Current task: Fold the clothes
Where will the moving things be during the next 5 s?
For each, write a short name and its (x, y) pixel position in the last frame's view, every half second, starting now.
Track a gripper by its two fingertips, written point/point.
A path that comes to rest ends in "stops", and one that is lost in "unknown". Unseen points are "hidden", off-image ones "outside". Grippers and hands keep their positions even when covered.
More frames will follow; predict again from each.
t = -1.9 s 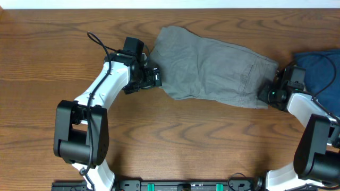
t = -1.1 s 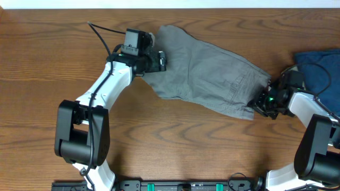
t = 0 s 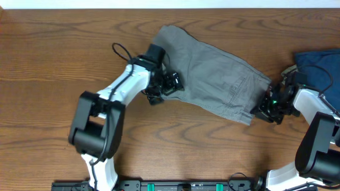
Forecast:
grey shorts: (207, 76) (200, 71) (180, 71) (184, 71) (189, 71) (193, 73) (178, 62) (168, 60) (165, 59) (163, 61) (161, 62)
robot's left gripper: (164, 101)/(184, 90) (157, 71)/(158, 71) (148, 56)/(148, 56) (160, 53)/(161, 53) (160, 48)/(161, 48) (193, 60)/(193, 60) (131, 39)/(139, 38) (156, 69)/(178, 65) (178, 85)/(197, 85) (163, 134)/(177, 135) (148, 123)/(162, 124)
robot's right gripper: (252, 112)/(256, 115) (266, 101)/(271, 104) (266, 102)/(270, 104) (266, 103)/(270, 105) (263, 101)/(267, 103) (259, 99)/(263, 101) (260, 101)/(264, 102) (260, 101)/(264, 102) (260, 102)/(264, 103) (260, 100)/(264, 102) (260, 99)/(265, 100)

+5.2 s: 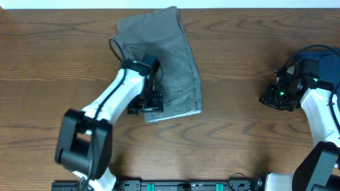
grey shorts: (161, 62) (161, 62) (158, 81) (154, 100) (154, 100) (154, 100) (160, 97) (181, 80) (193, 84) stops
robot's left gripper: (139, 114)/(159, 113) (143, 121)/(160, 114) (143, 141)/(144, 141) (136, 154)/(136, 153) (136, 152)/(137, 152) (137, 151)/(137, 151) (142, 137)/(142, 137) (127, 85)/(129, 84) (117, 102)/(134, 93) (130, 105)/(147, 98) (139, 111)/(145, 108)
robot's right gripper: (260, 99)/(265, 100) (261, 99)/(265, 100) (253, 93)/(259, 95) (207, 75)/(222, 74) (179, 62)/(190, 63) (176, 52)/(178, 53) (194, 57)/(194, 57) (238, 82)/(238, 82) (238, 90)/(260, 100) (247, 68)/(269, 75) (242, 81)/(255, 84)

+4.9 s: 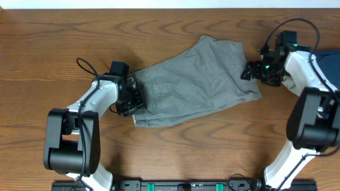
grey shorts: (193, 84) (202, 91) (202, 94) (201, 95) (201, 95) (195, 95) (186, 97) (185, 97) (185, 97) (190, 97) (181, 94)
robot's left gripper: (138, 111)/(147, 107) (141, 113)/(143, 113) (131, 121)/(141, 116) (121, 115)/(142, 105) (137, 118)/(146, 114) (134, 108)/(134, 108) (127, 102)/(128, 102) (108, 109)/(132, 100) (115, 116)/(136, 108) (133, 117)/(136, 115) (123, 101)/(124, 101)
robot's right gripper: (242, 77)/(261, 82) (266, 102)/(269, 103) (267, 103)/(275, 106) (267, 78)/(277, 81) (247, 77)/(257, 78) (223, 78)/(226, 78) (201, 93)/(201, 93) (204, 94)/(204, 94) (204, 95)/(205, 95) (205, 95)/(206, 95) (199, 89)/(200, 88)

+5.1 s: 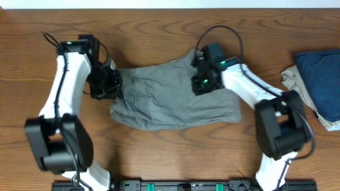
grey shorts: (178, 94) (174, 96) (170, 99) (174, 100) (182, 104) (184, 105) (184, 105) (184, 105) (184, 103) (182, 101) (180, 99)
robot's left gripper: (121, 96)/(122, 95) (132, 74)/(132, 73) (132, 74)/(132, 74) (152, 78)/(152, 78) (187, 100)/(196, 103) (154, 80)/(173, 84) (141, 81)/(164, 82) (147, 89)/(168, 88) (146, 87)/(165, 83) (145, 61)/(164, 60) (142, 84)/(160, 82)
robot's right gripper: (192, 90)/(193, 90) (150, 115)/(151, 115) (191, 89)/(193, 89) (209, 97)/(210, 97) (204, 98)/(209, 98) (235, 83)/(246, 83) (218, 89)/(227, 89) (210, 75)/(217, 75) (218, 81)/(226, 82) (192, 126)/(199, 124) (195, 134)/(203, 133)

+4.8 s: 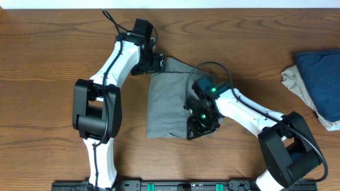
grey shorts: (182, 101) (179, 96) (185, 92) (187, 90) (180, 91) (183, 92) (245, 56) (309, 52) (324, 70) (322, 76) (319, 81)
robot's left gripper: (144, 72)/(163, 71) (145, 103)/(161, 100) (141, 94)/(161, 90) (146, 81)/(167, 81) (154, 89)/(173, 88) (155, 90)/(173, 89) (154, 89)/(173, 88) (154, 90)/(173, 89) (154, 92)/(172, 90) (146, 89)/(166, 88) (127, 69)/(152, 72)
robot's right gripper: (189, 138)/(196, 136) (208, 97)/(220, 96) (216, 96)/(232, 99) (216, 98)/(235, 102) (191, 102)/(205, 102) (197, 103)/(198, 103) (252, 51)/(253, 51) outside outside outside (296, 74)/(314, 86)

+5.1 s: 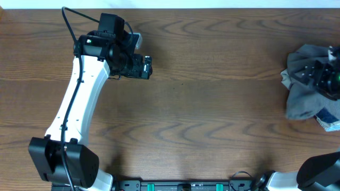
grey shorts: (319, 82) (316, 86) (316, 91) (318, 98) stops
robot's left gripper: (127, 69)/(151, 72) (126, 69)/(151, 72) (126, 70)/(151, 72) (126, 71)/(151, 73) (107, 79)/(134, 77) (91, 97)/(117, 87) (85, 104)/(112, 94) stops
robot's right gripper: (291, 74)/(310, 85) (296, 71)/(312, 78) (329, 98)/(329, 98) outside (299, 55)/(313, 58) (270, 76)/(283, 79) (260, 101)/(291, 106) (259, 109)/(290, 113) (263, 104)/(295, 108) (258, 108)/(290, 109) (245, 107)/(274, 105)

